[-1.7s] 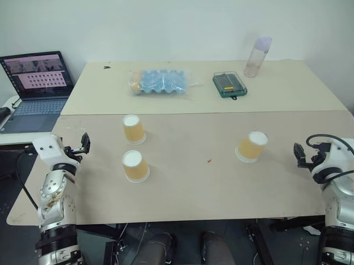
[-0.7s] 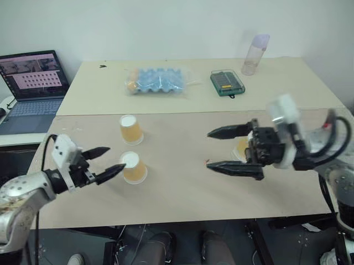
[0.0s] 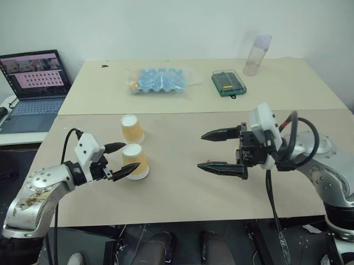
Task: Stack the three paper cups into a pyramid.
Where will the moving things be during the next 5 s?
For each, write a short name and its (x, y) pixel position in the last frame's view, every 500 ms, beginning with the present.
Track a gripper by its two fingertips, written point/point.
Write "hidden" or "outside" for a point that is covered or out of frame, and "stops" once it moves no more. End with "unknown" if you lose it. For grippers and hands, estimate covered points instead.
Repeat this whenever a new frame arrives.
yellow paper cup: (135, 162) (135, 162) (135, 161) (139, 165) (141, 162) (142, 161) (148, 161) (170, 159) (192, 157) (203, 155) (196, 154)
left gripper: (126, 144)/(141, 162) (129, 144)/(143, 165) (132, 144)/(145, 168) (124, 149)/(137, 171) (126, 149)/(139, 169) (138, 145)/(150, 164) (147, 145)/(159, 161) (171, 143)/(180, 160) (194, 141)/(202, 159) (206, 140)/(212, 157) (200, 139)/(206, 156)
right gripper: (197, 165)/(200, 137) (198, 161)/(202, 134) (199, 156)/(204, 130) (198, 155)/(204, 129) (199, 154)/(205, 128) (200, 153)/(207, 127) (203, 152)/(211, 127) (212, 148)/(223, 124) (221, 144)/(235, 121) (225, 142)/(241, 120) (222, 145)/(236, 122)

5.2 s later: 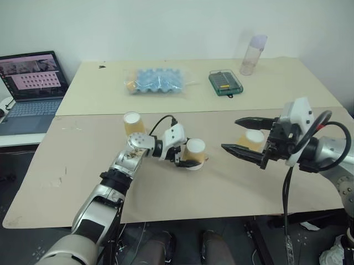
yellow paper cup: (194, 154) (193, 152) (196, 151) (198, 151) (198, 151) (198, 151) (198, 151) (197, 151) (198, 151) (205, 152) (205, 152)
yellow paper cup: (134, 127) hidden hidden (142, 126) (142, 125) (142, 124) (141, 124) (153, 136) (168, 149) (179, 151) (180, 151)
yellow paper cup: (249, 145) (249, 145) (253, 146) stops
left gripper: (194, 142)/(201, 163) (190, 121)/(197, 147) (163, 120)/(178, 135) (131, 129)/(154, 131) (129, 125)/(153, 127) (130, 114)/(153, 115) (131, 113)/(149, 113) (150, 122)/(162, 132) (171, 134)/(179, 149) (184, 135)/(191, 151) (185, 136)/(193, 158)

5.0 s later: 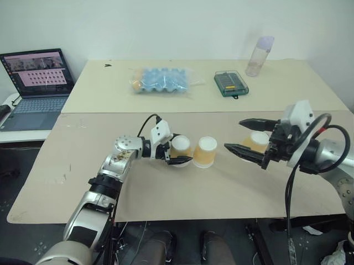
yellow paper cup: (205, 152) (205, 152) (205, 152) (202, 152) (199, 152) (199, 152) (199, 152) (198, 152) stops
yellow paper cup: (180, 151) (180, 151) (181, 151) (178, 151) (175, 152) (175, 152) (175, 152) (174, 152) stops
yellow paper cup: (254, 146) (255, 147) (254, 147) (249, 146) (246, 145) (246, 143) (246, 140) (228, 124) (193, 120) (182, 128) (183, 131)
left gripper: (185, 136)/(193, 158) (179, 129)/(185, 153) (171, 123)/(176, 148) (167, 125)/(174, 149) (167, 122)/(174, 146) (167, 122)/(175, 146) (167, 121)/(175, 145) (167, 121)/(175, 146) (165, 123)/(173, 147) (164, 123)/(172, 147) (164, 125)/(171, 148)
right gripper: (224, 144)/(238, 123) (226, 145)/(241, 124) (240, 148)/(256, 130) (262, 150)/(288, 147) (248, 145)/(273, 144) (245, 138)/(268, 136) (242, 131)/(262, 129) (219, 114)/(236, 105) (180, 115)/(190, 97) (170, 125)/(176, 107) (171, 127)/(177, 109)

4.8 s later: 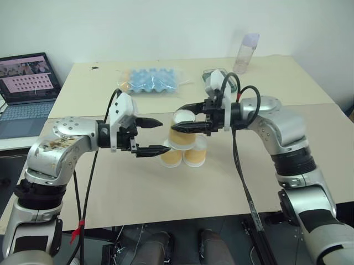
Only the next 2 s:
left gripper: (164, 125)/(171, 148) (164, 125)/(171, 149) (164, 126)/(171, 150) (135, 111)/(150, 129) (100, 93)/(123, 102)
right gripper: (170, 127)/(176, 110) (172, 128)/(178, 108) (173, 128)/(179, 107) (224, 107)/(240, 93) (287, 82)/(315, 77)

